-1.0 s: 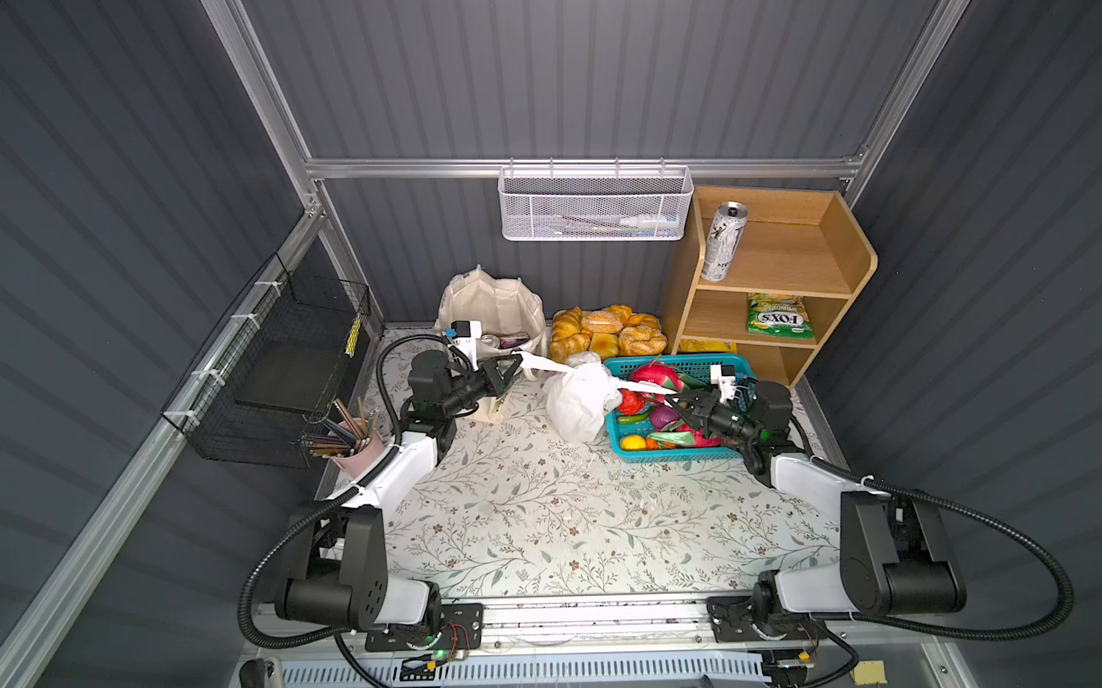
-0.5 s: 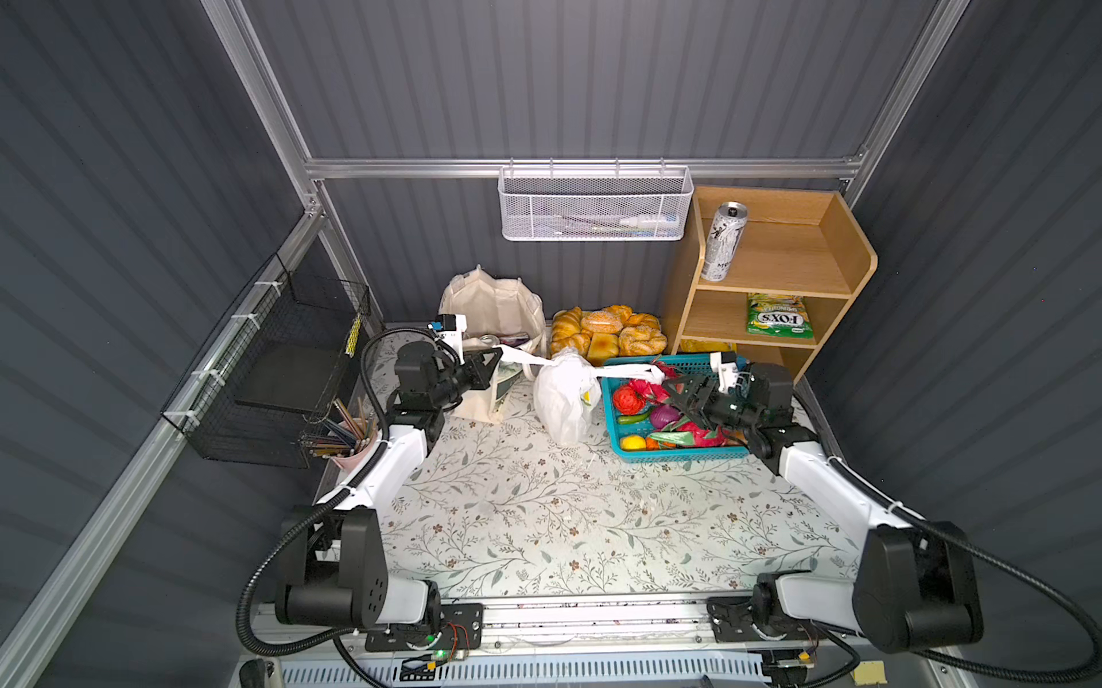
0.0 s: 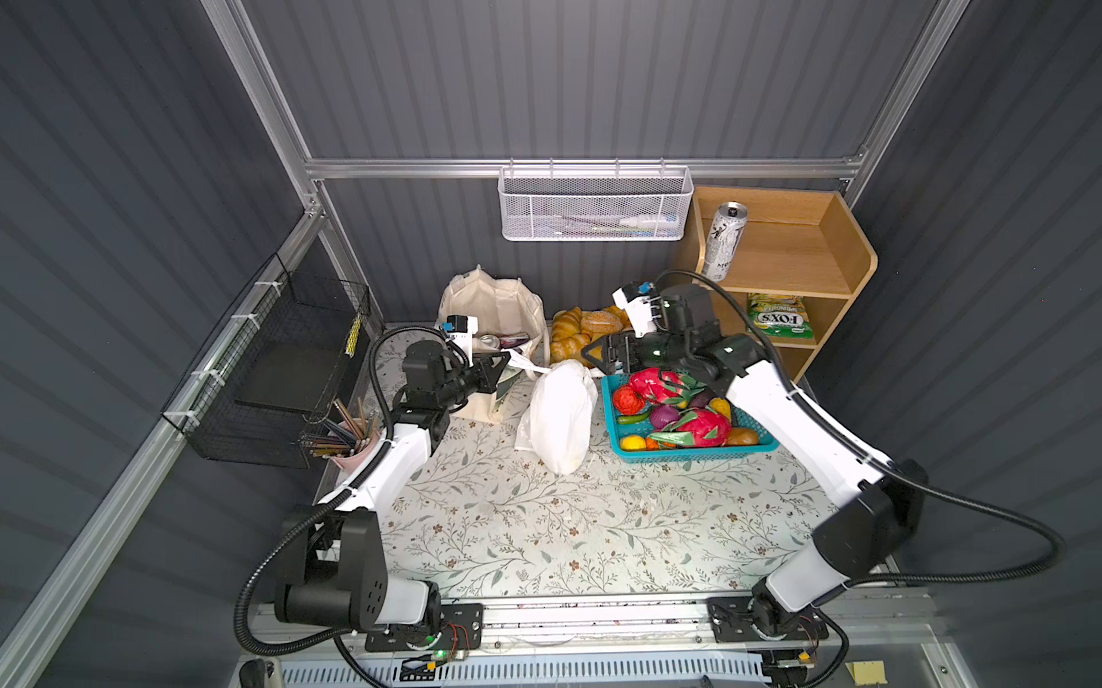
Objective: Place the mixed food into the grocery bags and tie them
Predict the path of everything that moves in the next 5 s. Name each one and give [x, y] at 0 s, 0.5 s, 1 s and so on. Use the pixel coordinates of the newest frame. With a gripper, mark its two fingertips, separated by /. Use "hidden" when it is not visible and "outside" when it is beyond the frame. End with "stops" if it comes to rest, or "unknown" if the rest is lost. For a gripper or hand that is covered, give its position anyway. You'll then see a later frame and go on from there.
white plastic bag: [558, 415] [550, 426] [548, 426] [554, 396] [558, 298] [528, 269] [506, 289] [488, 307] [486, 306] [480, 323] [492, 329]
robot's left gripper: [510, 355]/[510, 355] [515, 358]/[515, 358] [518, 357]/[518, 357] [494, 311]/[527, 320] [428, 287]/[476, 282] [421, 320]/[468, 312] [420, 322]/[466, 318] [422, 331]/[468, 328] [435, 301]/[481, 297] [447, 258]/[495, 261] [465, 270]/[510, 279]
robot's right gripper: [583, 352]/[615, 345] [560, 383]/[587, 371] [566, 395]/[567, 394] [584, 362]/[585, 361] [605, 249]/[606, 249] [563, 245]/[565, 245] [539, 259]/[541, 258] [498, 330]/[499, 329] [489, 331]/[515, 305] [530, 324]/[557, 323] [516, 335]/[533, 343]

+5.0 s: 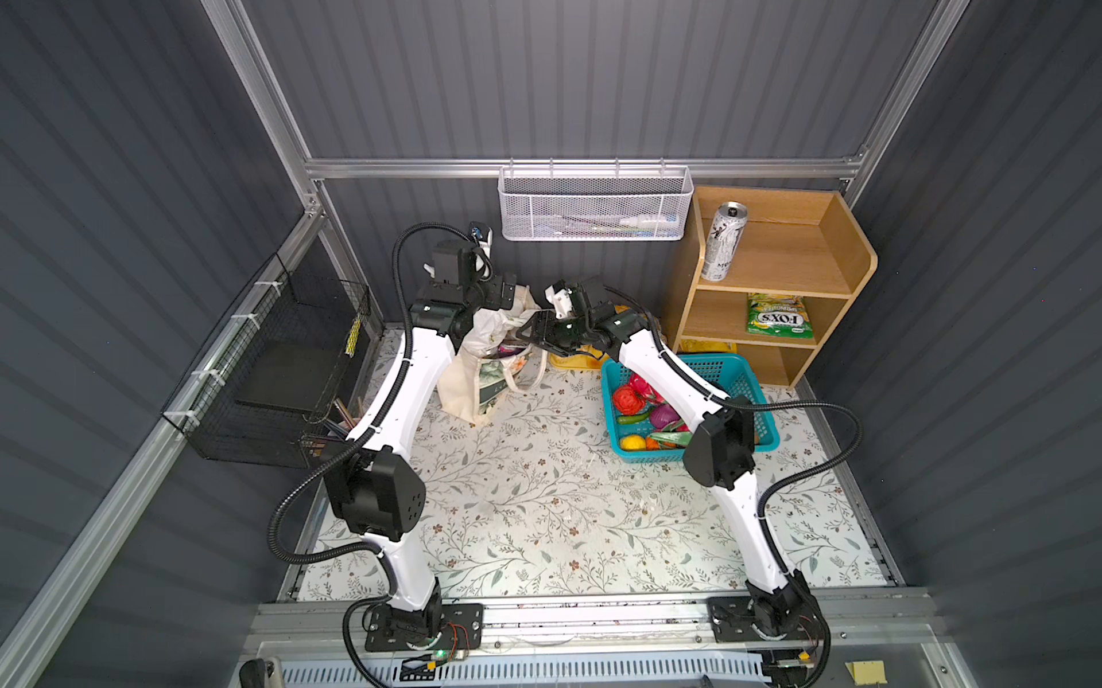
white plastic bag: [492, 329] [494, 337] [504, 370] [512, 396] [513, 395] [513, 391] stops
beige canvas tote bag: [487, 354] [494, 363] [509, 393] [522, 418] stops
robot's left gripper: [465, 270]/[510, 279] [470, 272]/[515, 284] [505, 290]/[548, 311] [489, 349]/[527, 370] [506, 388]/[539, 407] [510, 370]/[547, 387] [462, 317]/[511, 326] [408, 351]/[458, 346] [394, 410]/[441, 401] [416, 436]/[458, 430] [430, 412]/[470, 410]
robot's right gripper: [516, 335]/[533, 343] [537, 353]/[538, 353] [566, 382]/[567, 382] [567, 382]/[568, 382] [570, 383]/[571, 384] [570, 383]/[572, 383] [566, 368]/[593, 371] [666, 351]/[706, 353] [753, 394]/[799, 415] [730, 413]/[774, 425] [728, 404]/[770, 413]

